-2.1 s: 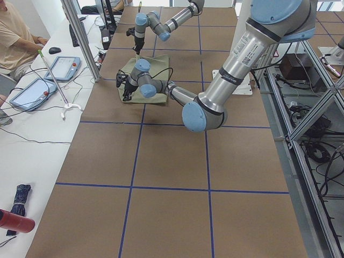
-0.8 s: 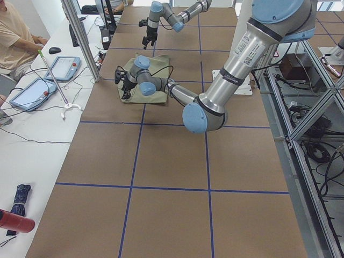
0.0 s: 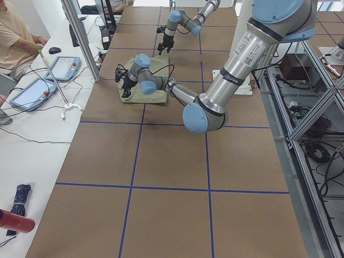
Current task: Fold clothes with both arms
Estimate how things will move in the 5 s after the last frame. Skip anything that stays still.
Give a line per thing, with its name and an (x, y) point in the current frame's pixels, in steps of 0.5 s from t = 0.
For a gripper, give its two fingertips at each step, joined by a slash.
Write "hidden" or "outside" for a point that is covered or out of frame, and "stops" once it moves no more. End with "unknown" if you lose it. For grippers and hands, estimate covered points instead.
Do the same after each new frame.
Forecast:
olive green shirt: (145, 80) (145, 80) (145, 80) (150, 77) (161, 73) (173, 70) (173, 70) (173, 70) (173, 70) (170, 72) (167, 74)
robot's left gripper: (123, 97)/(123, 89) (124, 96)/(124, 88) (124, 96)/(124, 88) (125, 98)/(125, 89) (128, 93)/(129, 85) (145, 87)/(145, 78) (166, 86)/(165, 77) (175, 93)/(172, 85) (174, 94)/(172, 87) (169, 93)/(169, 92) (153, 96)/(153, 96)
robot's right gripper: (160, 56)/(168, 53) (163, 57)/(170, 54) (166, 57)/(168, 57) (168, 55)/(168, 55) (187, 49)/(187, 48) (210, 51)/(210, 50) (203, 50)/(208, 46) (183, 44)/(190, 40) (179, 44)/(186, 41) stops

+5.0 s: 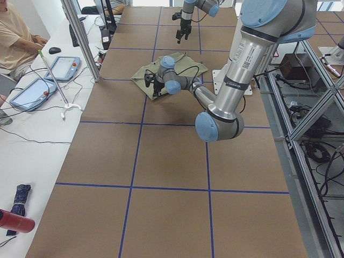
olive green shirt: (167, 74) (160, 77) (153, 81) (149, 82) stops
robot's left gripper: (153, 96)/(153, 96) (123, 93)/(123, 93) (114, 89)/(114, 88) (123, 90)/(124, 81) (130, 93)/(131, 83) (132, 96)/(132, 86) (133, 101)/(133, 91) stops
robot's right gripper: (179, 44)/(186, 41) (178, 44)/(185, 41) (177, 45)/(184, 41) (176, 51)/(182, 47) (179, 59)/(179, 53) (180, 66)/(177, 61) (183, 71)/(179, 67) (184, 73)/(181, 69) stops

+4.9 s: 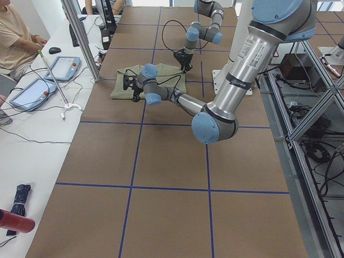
robot's left gripper: (133, 100)/(133, 90) (133, 100)/(133, 90) (134, 98)/(133, 88) (135, 95)/(135, 85) (135, 94)/(135, 84) (136, 92)/(135, 81) (136, 91)/(135, 81) (136, 91)/(136, 81) (136, 90)/(136, 80) (138, 88)/(137, 77) (139, 87)/(139, 76)
robot's right gripper: (185, 74)/(182, 70) (183, 72)/(182, 71) (184, 66)/(184, 65) (188, 65)/(188, 65) (187, 65)/(185, 62) (170, 65)/(168, 58) (158, 70)/(156, 62) (154, 71)/(152, 63) (150, 62)/(146, 54) (150, 58)/(148, 51) (163, 60)/(166, 54)

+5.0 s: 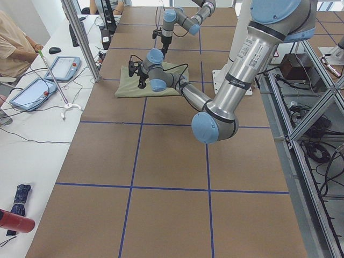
robot's left gripper: (139, 87)/(139, 76) (141, 86)/(141, 75) (142, 86)/(142, 75) (142, 86)/(142, 75) (142, 86)/(142, 75) (142, 86)/(142, 75) (142, 85)/(142, 75) (143, 85)/(143, 74) (160, 80)/(159, 70) (181, 83)/(177, 74) (194, 89)/(190, 80)
robot's right gripper: (163, 60)/(166, 54) (172, 65)/(177, 61) (175, 66)/(181, 63) (177, 67)/(184, 65) (179, 68)/(185, 65) (179, 69)/(185, 66) (181, 68)/(182, 68) (181, 68)/(182, 67) (184, 64)/(184, 64) (189, 63)/(189, 62) (189, 62)/(190, 62)

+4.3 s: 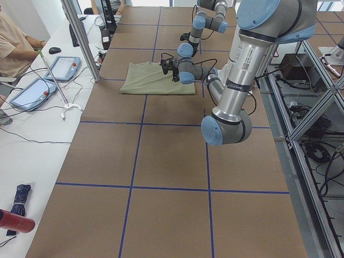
olive green shirt: (159, 78) (160, 78) (160, 78) (161, 78) (161, 78) (161, 77) (165, 78) (168, 79) (165, 79) (163, 80) (161, 79)
robot's left gripper: (173, 81)/(171, 71) (189, 87)/(185, 78) (197, 92)/(193, 83) (197, 94)/(193, 86) (195, 92)/(194, 89) (195, 87)/(195, 87) (201, 83)/(201, 83) (207, 73)/(206, 73) (187, 65)/(187, 64) (163, 71)/(162, 71) (151, 78)/(151, 78)
robot's right gripper: (188, 63)/(188, 63) (189, 62)/(190, 62) (189, 62)/(190, 62) (189, 62)/(190, 62) (189, 62)/(190, 62) (190, 63)/(191, 63) (197, 63)/(197, 63) (202, 59)/(202, 58) (190, 53)/(190, 53) (170, 55)/(171, 55) (160, 61)/(160, 60)

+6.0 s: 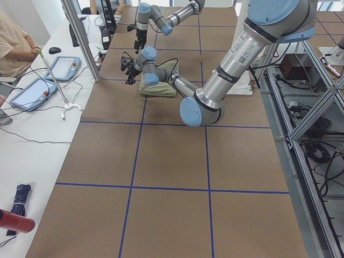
robot's left gripper: (127, 84)/(127, 75) (129, 87)/(131, 78) (129, 108)/(134, 100) (130, 127)/(137, 118) (140, 140)/(147, 128) (148, 157)/(156, 141) (149, 160)/(157, 144) (149, 160)/(156, 144) (149, 160)/(156, 143) (149, 160)/(156, 144) (152, 162)/(158, 145)
robot's right gripper: (137, 55)/(142, 51) (144, 44)/(148, 41) (154, 26)/(156, 22) (167, 16)/(167, 12) (170, 13)/(170, 9) (172, 11)/(172, 7) stops

